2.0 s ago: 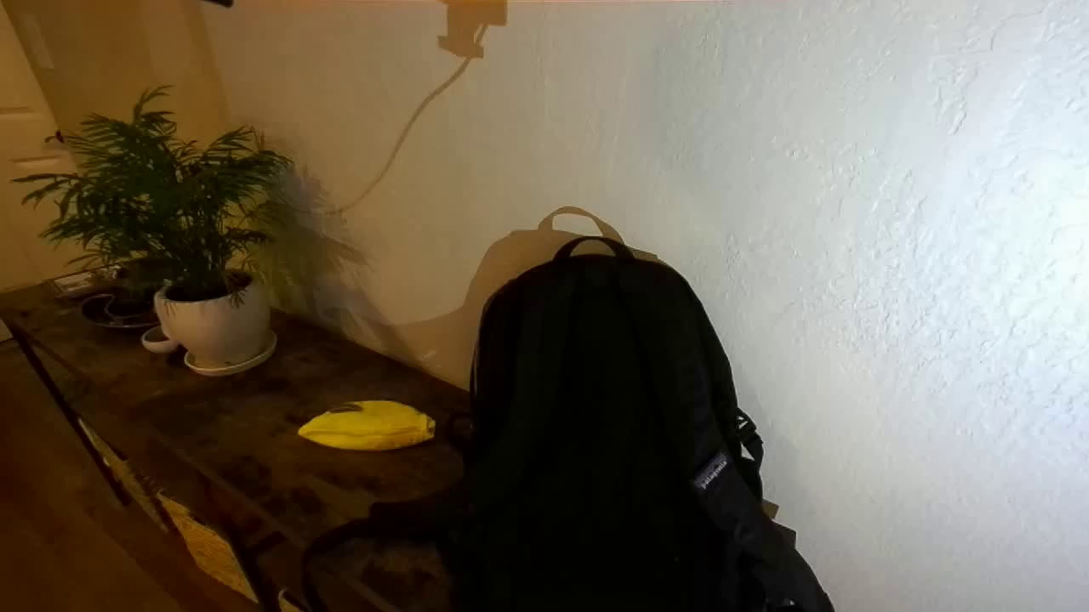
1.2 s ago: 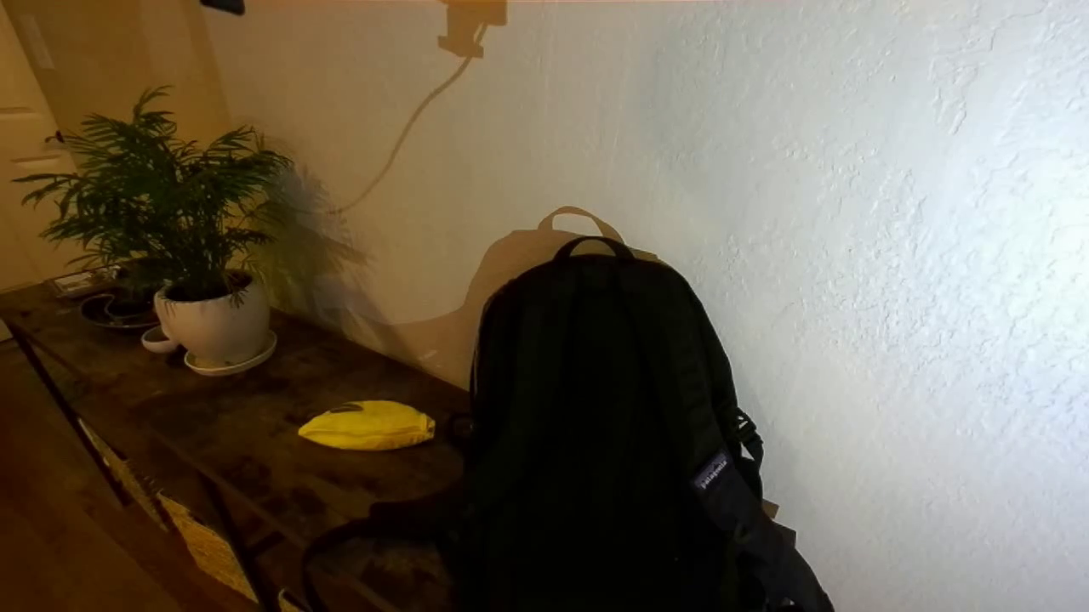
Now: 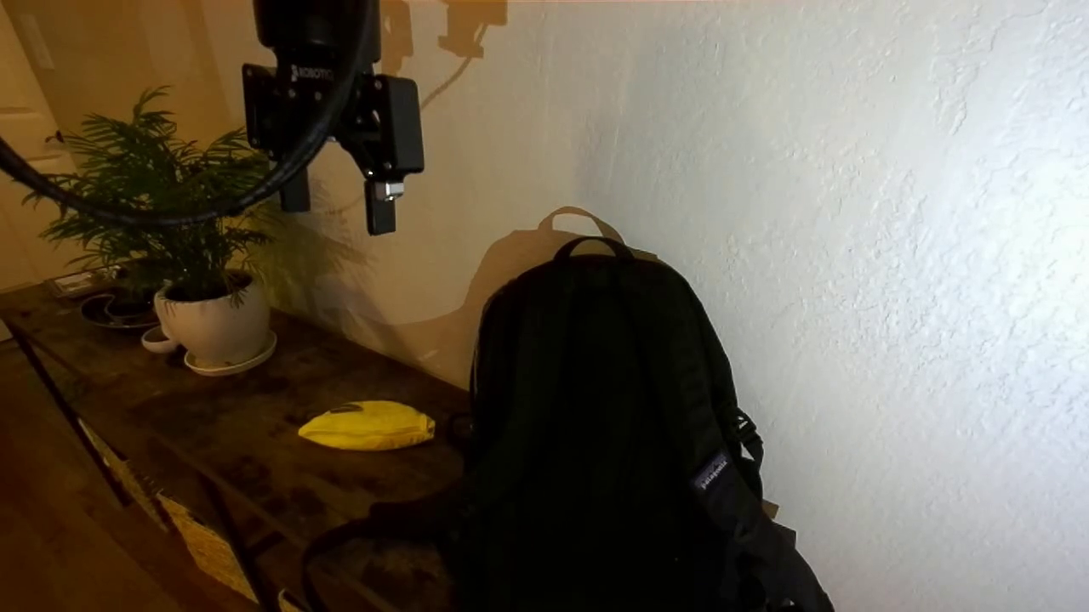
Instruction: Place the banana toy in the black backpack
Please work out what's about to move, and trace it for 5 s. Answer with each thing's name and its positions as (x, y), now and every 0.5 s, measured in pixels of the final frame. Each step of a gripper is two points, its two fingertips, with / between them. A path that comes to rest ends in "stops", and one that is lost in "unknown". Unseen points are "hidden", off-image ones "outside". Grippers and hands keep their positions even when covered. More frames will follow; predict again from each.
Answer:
gripper: (384, 229)/(306, 211) (379, 235)/(302, 216) (380, 247)/(310, 227) (352, 278)/(311, 254) (300, 326)/(269, 300) (303, 324)/(271, 298) (330, 341)/(312, 308) (356, 370)/(353, 334) (359, 369)/(357, 333) (362, 381)/(362, 344) (379, 409)/(379, 371)

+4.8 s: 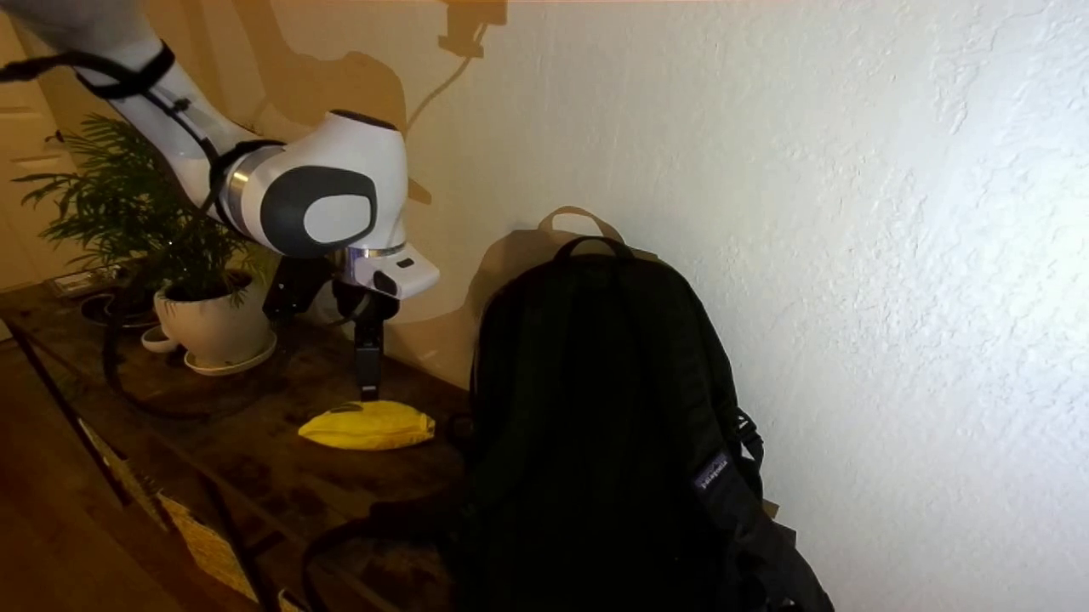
yellow banana toy: (368, 427) (368, 427) (368, 428) (369, 429) (369, 430) (370, 429) (370, 418) (367, 388) (387, 363) (390, 333) (388, 304)
gripper: (372, 399)/(372, 361) (387, 414)/(385, 377) (389, 424)/(384, 390) (391, 439)/(385, 405) (393, 444)/(387, 410) (393, 440)/(389, 416) (392, 425)/(389, 413) (385, 388)/(382, 381) (405, 359)/(401, 354) (408, 327)/(404, 322) (407, 295)/(402, 290)

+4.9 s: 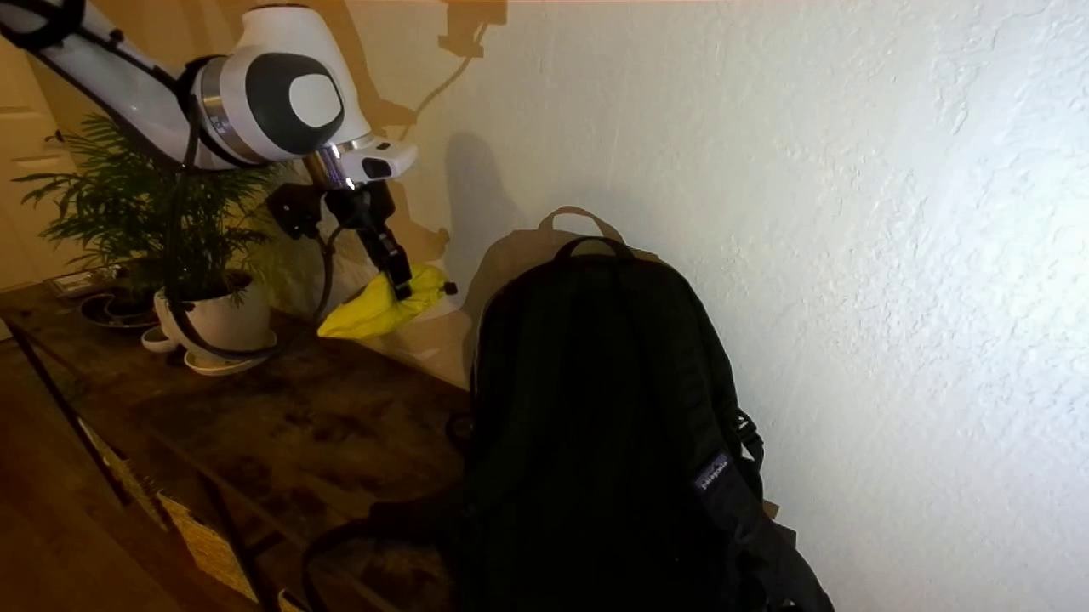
yellow banana toy: (385, 304) (407, 301) (442, 308) (456, 307) (465, 313) (490, 326) (504, 337) (513, 350) (534, 355) (555, 355) (563, 350)
black backpack: (609, 449) (609, 449) (609, 449) (611, 449) (612, 450) (626, 453) (634, 456) (639, 457) (645, 457) stops
gripper: (406, 298)/(401, 293) (427, 290)/(422, 286) (465, 298)/(460, 295) (475, 297)/(469, 295) (483, 302)/(477, 300) (512, 313)/(505, 311) (536, 318)/(530, 318) (535, 338)/(530, 338) (558, 338)/(552, 339) (571, 340)/(566, 341) (576, 327)/(572, 329)

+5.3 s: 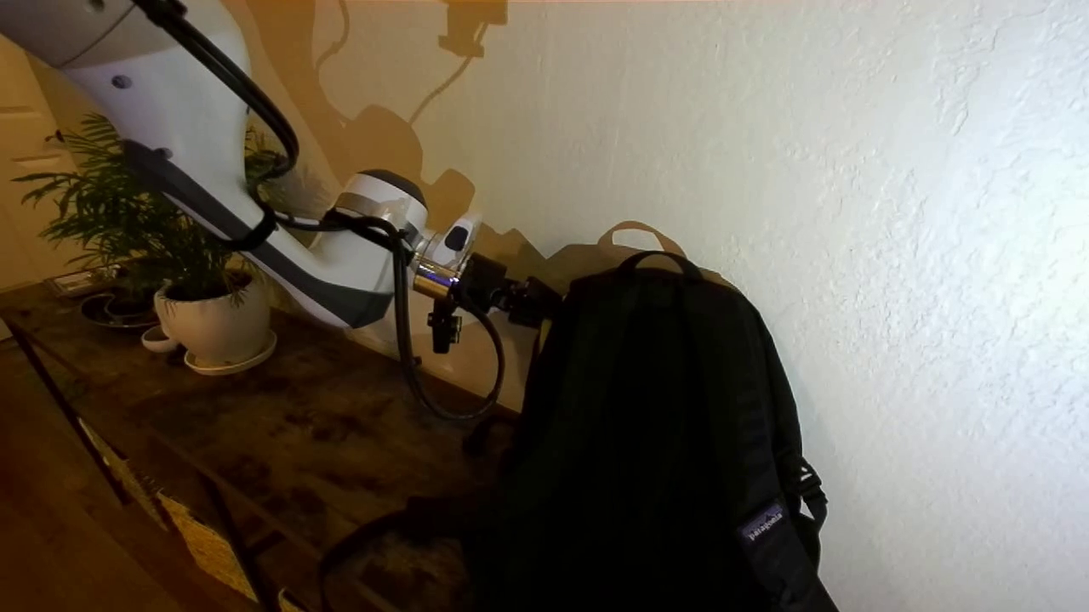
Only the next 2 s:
gripper: (579, 325)/(575, 329) (595, 336)/(591, 339) (593, 341)/(582, 350) (550, 313)/(534, 324) (487, 310)/(471, 312)

